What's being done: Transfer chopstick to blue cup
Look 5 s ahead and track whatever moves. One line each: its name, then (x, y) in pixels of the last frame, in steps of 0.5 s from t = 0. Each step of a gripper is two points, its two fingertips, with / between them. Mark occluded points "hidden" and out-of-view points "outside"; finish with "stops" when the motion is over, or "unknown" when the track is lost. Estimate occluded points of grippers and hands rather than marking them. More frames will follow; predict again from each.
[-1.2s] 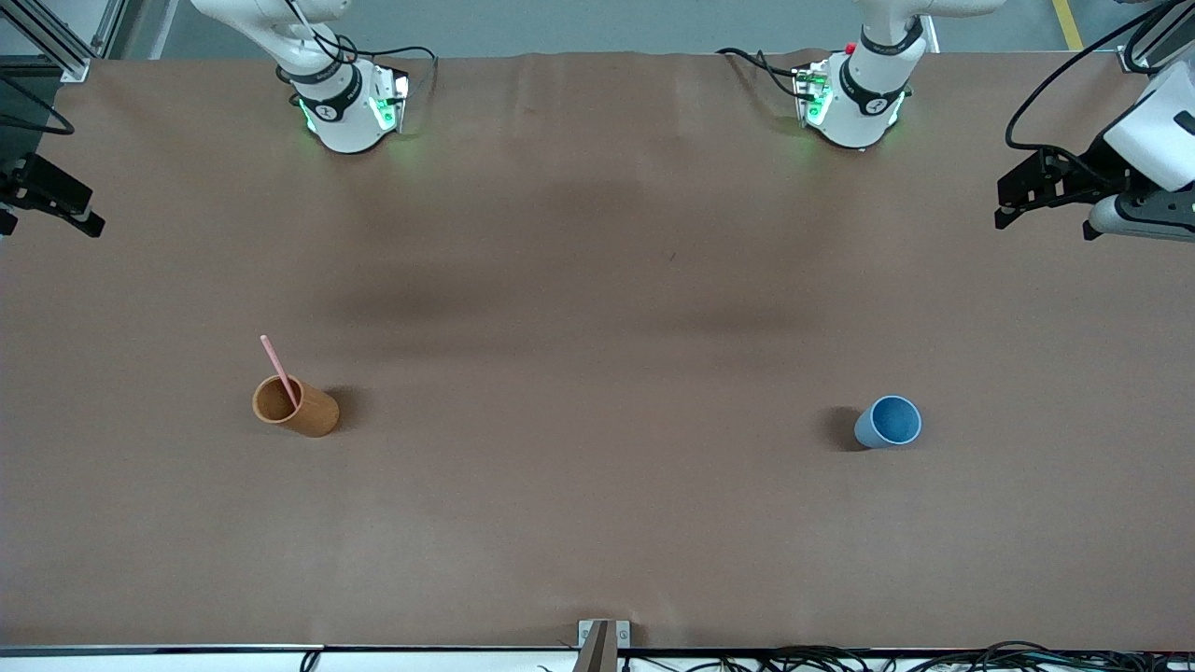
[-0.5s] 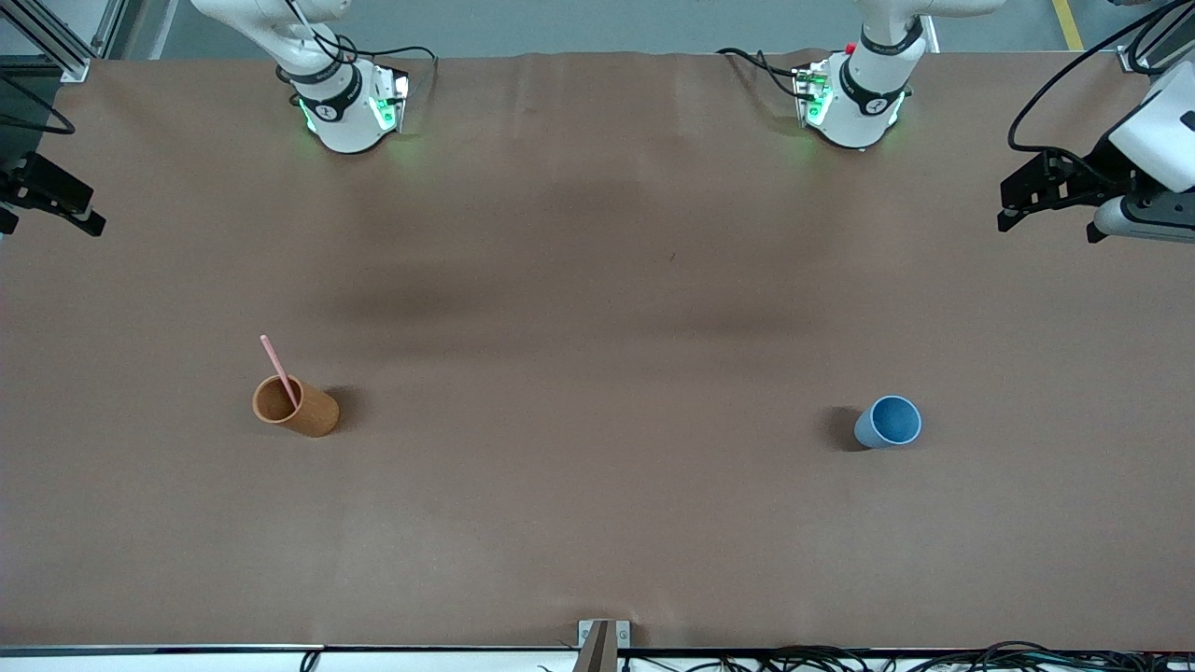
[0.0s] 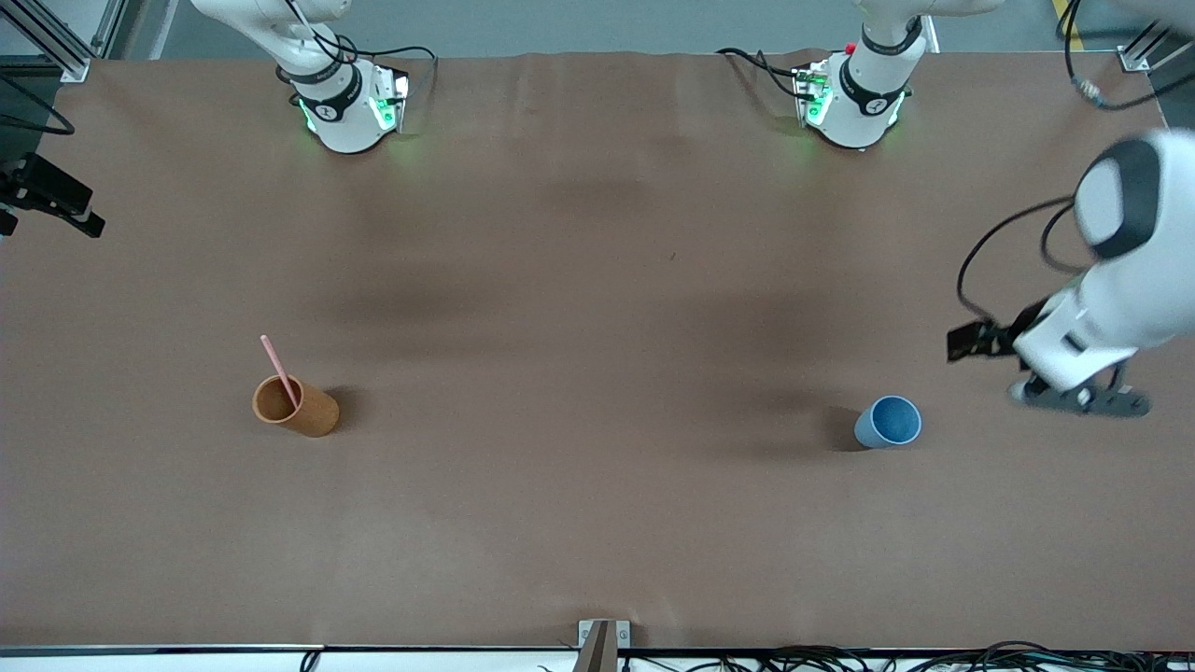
blue cup: (889, 422) (889, 422) (889, 422) (871, 418) (764, 389) (672, 366) (622, 358) (602, 356) stops
pink chopstick: (286, 381) (286, 381) (286, 381) (286, 381) (286, 381) (271, 378) (247, 373) (238, 354) (238, 324) (268, 300) (477, 311)
robot's left gripper: (951, 358)/(1016, 365) (902, 418)/(958, 424) (894, 423)/(921, 425) (905, 429)/(907, 430) (776, 389)/(779, 389) (665, 353)/(667, 352) (619, 345)/(621, 344) (618, 350)/(623, 348) (611, 358)/(643, 345) (721, 353)/(782, 339) (877, 301)/(950, 305)
robot's right gripper: (17, 228)/(98, 230) (68, 281)/(140, 282) (192, 336)/(251, 337) (235, 347)/(282, 348) (252, 345)/(277, 346) (266, 343)/(271, 343) (239, 336)/(245, 336) (154, 271)/(161, 271) (136, 241)/(143, 241) (236, 241)/(243, 243) (464, 254)/(470, 255)

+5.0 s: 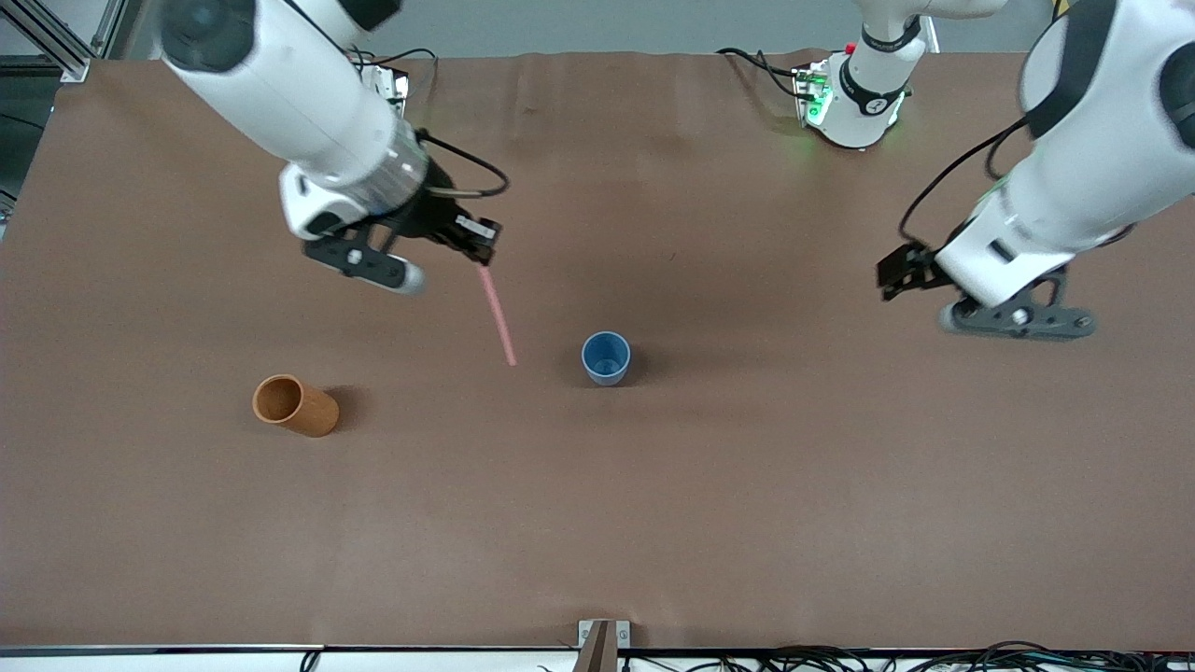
pink chopstick: (497, 312) (570, 320) (604, 319) (610, 327) (600, 330) stops
robot's left gripper: (889, 293)/(962, 299) (960, 232)/(1040, 246) (964, 234)/(1044, 247) (990, 238)/(1071, 248) stops
robot's right gripper: (480, 256)/(486, 257) (563, 272)/(569, 274) (595, 267)/(600, 269) (605, 286)/(611, 287) (577, 309)/(613, 315) (407, 313)/(477, 326) (159, 277)/(241, 285) outside/(85, 200) (19, 191)/(102, 194) (22, 199)/(107, 196) (50, 216)/(129, 209)

